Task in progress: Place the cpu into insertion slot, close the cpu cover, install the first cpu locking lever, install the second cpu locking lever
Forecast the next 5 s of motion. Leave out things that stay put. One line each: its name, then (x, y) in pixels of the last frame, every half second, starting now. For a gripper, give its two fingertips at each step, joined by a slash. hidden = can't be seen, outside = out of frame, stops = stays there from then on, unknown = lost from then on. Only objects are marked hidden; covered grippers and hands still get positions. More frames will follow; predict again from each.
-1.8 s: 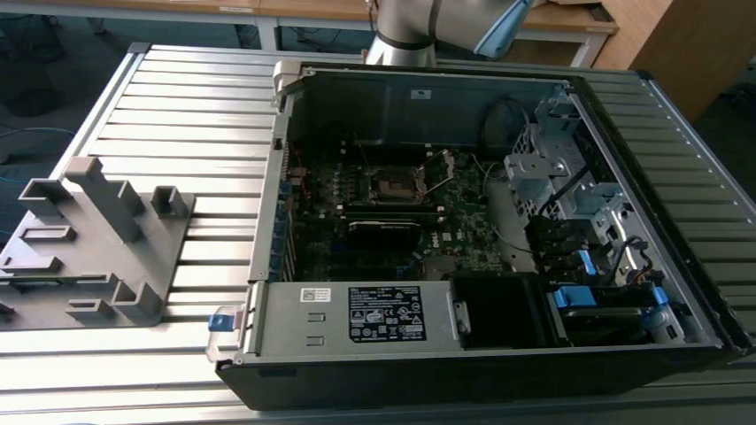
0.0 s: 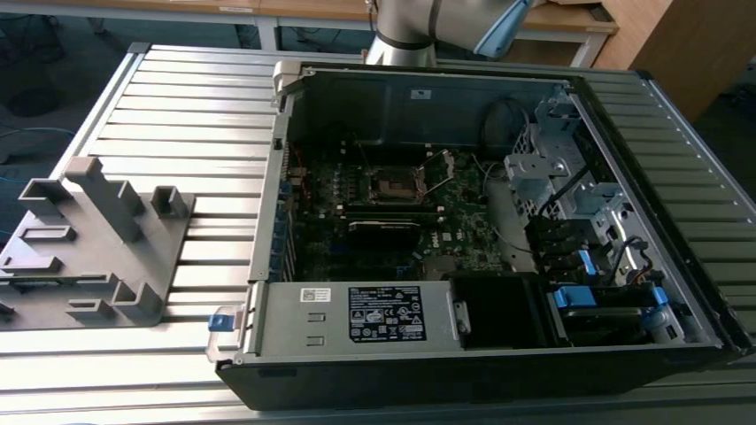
gripper: outside (433, 3)/outside (433, 3)/outside (432, 4)/outside (432, 4)/outside (432, 9)/outside (431, 9)/outside (431, 11)/outside stops

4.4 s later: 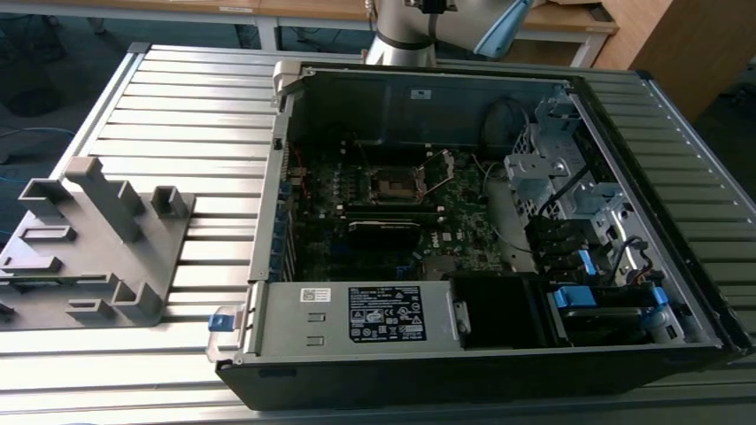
cpu chip: (431, 2) (431, 3) (430, 4) (430, 4) (429, 6) (429, 7) (428, 9) (427, 11) (425, 16) (421, 26) (418, 32)
gripper: (431, 13)/outside (430, 16)/outside (430, 16)/outside (430, 17)/outside (429, 22)/outside (429, 23)/(424, 1) (429, 23)/(424, 1) (429, 25)/(424, 3) (425, 30)/(421, 7) (421, 37)/(417, 14) (419, 45)/(415, 22)

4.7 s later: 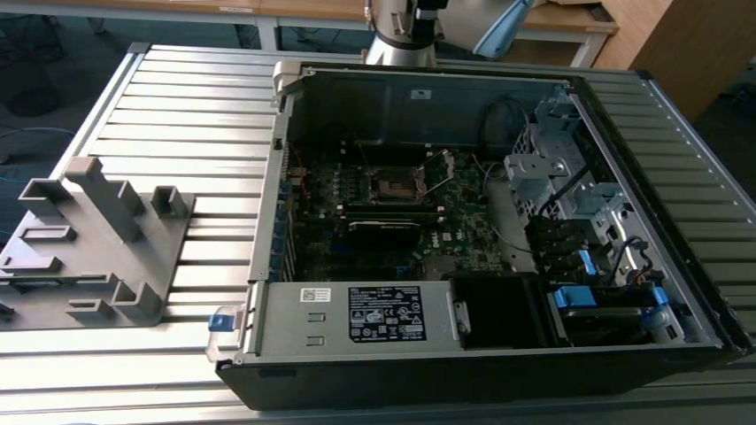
cpu chip: (419, 29) (418, 34) (416, 39) (415, 46) (414, 50) (413, 53) (413, 57) (412, 62) (411, 67) stops
gripper: (420, 40)/(416, 17) (418, 49)/(415, 26) (417, 57)/(413, 34) (417, 61)/(412, 38) (417, 62)/(412, 39) (415, 69)/(411, 46) (415, 70)/(411, 47) (414, 77)/(410, 54) (413, 83)/(409, 60) stops

